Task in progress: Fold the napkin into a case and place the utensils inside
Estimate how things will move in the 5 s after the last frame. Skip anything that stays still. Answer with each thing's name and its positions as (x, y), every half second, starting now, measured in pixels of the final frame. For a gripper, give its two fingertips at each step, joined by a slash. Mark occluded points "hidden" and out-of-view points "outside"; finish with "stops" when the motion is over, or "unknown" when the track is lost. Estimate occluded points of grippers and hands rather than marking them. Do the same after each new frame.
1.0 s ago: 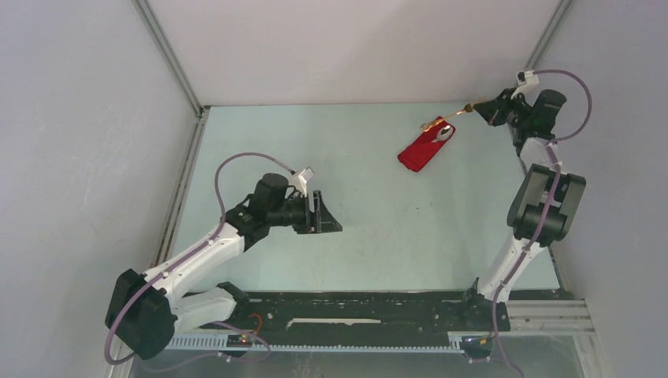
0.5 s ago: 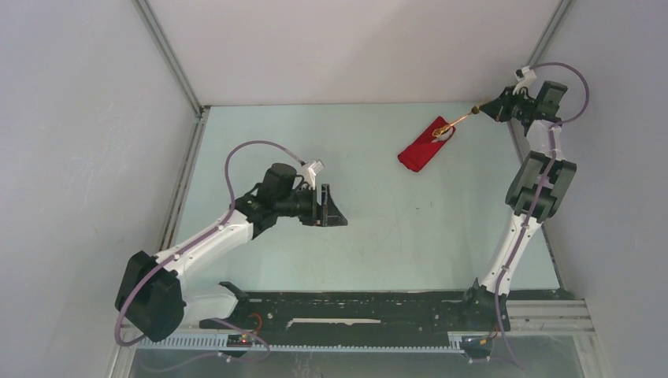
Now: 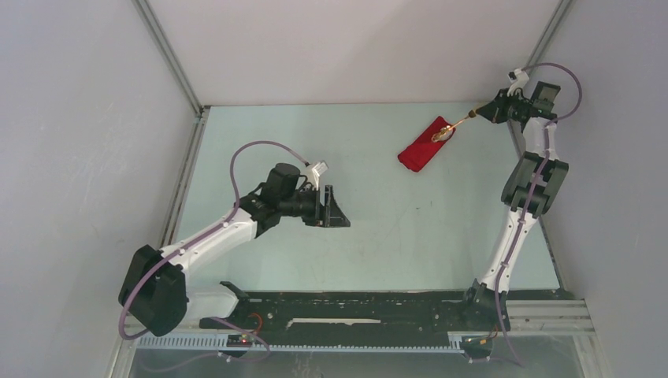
gold fork: (454, 125) (446, 128) (443, 131) (438, 134) (436, 136) (433, 139) (429, 143) (427, 145) (424, 148) (420, 148) (417, 151)
robot's right gripper: (477, 111)/(477, 111) (468, 113)/(468, 113) (465, 116)/(465, 116) (459, 118)/(459, 118) (456, 122)/(456, 122) (452, 126)/(452, 126) (449, 128)/(449, 128) (446, 129)/(446, 129) (442, 133)/(444, 132) (438, 131)/(441, 130) (436, 130)/(442, 128)

